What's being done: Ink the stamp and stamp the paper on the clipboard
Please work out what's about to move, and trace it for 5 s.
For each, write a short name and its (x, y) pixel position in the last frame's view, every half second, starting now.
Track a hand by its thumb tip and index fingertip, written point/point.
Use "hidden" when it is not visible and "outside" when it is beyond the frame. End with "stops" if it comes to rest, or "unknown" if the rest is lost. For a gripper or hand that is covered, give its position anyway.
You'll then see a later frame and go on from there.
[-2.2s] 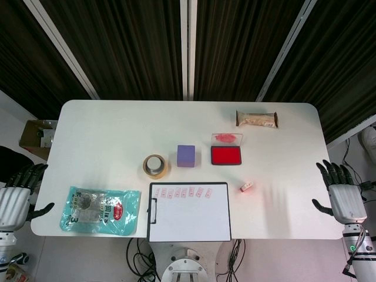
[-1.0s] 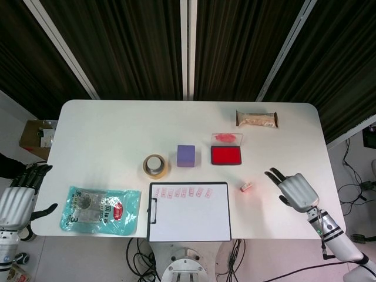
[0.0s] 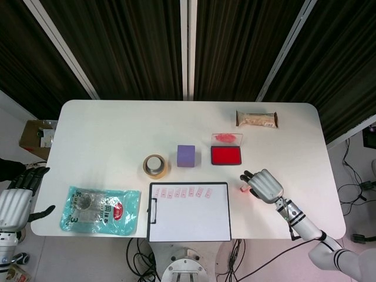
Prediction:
small white and red stamp: (246, 186) (246, 186) (245, 185) (243, 172) (240, 158) (235, 152) (231, 153) stops
right robot hand: (250, 190)/(241, 177) (247, 189)/(241, 180) (246, 188)/(241, 181) (244, 175)/(241, 168) (241, 161)/(239, 153) (235, 156)/(233, 148) (231, 157)/(229, 149) stops

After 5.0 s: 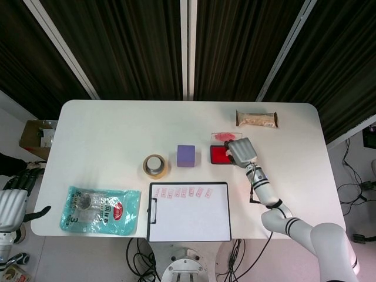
small white and red stamp: (230, 152) (229, 158) (225, 178) (223, 191) (224, 197) (222, 194) (220, 194) stops
right robot hand: (230, 156)/(227, 149) (228, 162)/(226, 154) (226, 181)/(220, 175) (225, 194)/(216, 189) (224, 199)/(214, 196) (224, 197)/(213, 193) (222, 197)/(211, 193) stops

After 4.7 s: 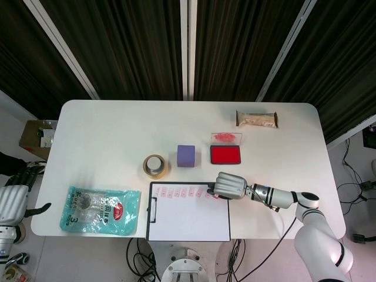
small white and red stamp: (218, 193) (218, 193) (216, 186) (231, 175) (254, 179) (256, 185) (254, 187) (252, 188) stops
right robot hand: (220, 196)/(209, 192) (220, 196)/(209, 192) (217, 189)/(207, 183) (233, 178)/(224, 174) (255, 183)/(249, 176) (257, 189)/(252, 182) (254, 191)/(249, 184) (253, 191)/(248, 185) (251, 192)/(247, 185) (251, 193)/(247, 186) (253, 193)/(242, 179)

